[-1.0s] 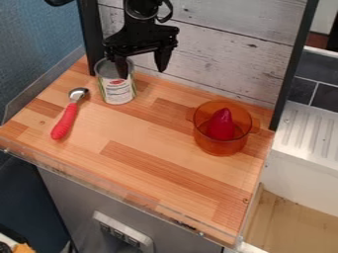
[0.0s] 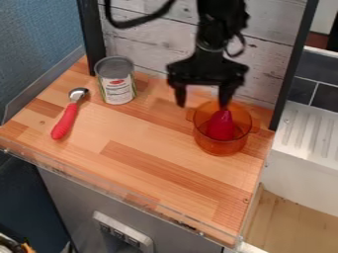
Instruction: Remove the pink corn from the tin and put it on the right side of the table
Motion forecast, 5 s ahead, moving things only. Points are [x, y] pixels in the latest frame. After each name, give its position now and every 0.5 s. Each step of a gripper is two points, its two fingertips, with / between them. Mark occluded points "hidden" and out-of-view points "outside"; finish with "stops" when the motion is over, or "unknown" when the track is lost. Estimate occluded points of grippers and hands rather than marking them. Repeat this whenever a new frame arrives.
pink toy corn piece: [220, 126] [220, 126] [220, 126] [220, 126] [219, 125] [217, 122] [214, 108] [211, 130] [220, 172] [223, 177] [216, 171]
black robot gripper: [181, 107]/[223, 108] [200, 114]/[242, 118] [205, 120]/[247, 126] [200, 125]/[239, 131] [202, 127]/[237, 133] [206, 123]/[233, 127] [202, 111]/[230, 113] [197, 134]/[229, 134] [206, 173]/[239, 175] [221, 177]/[235, 180] [205, 177]/[234, 179]

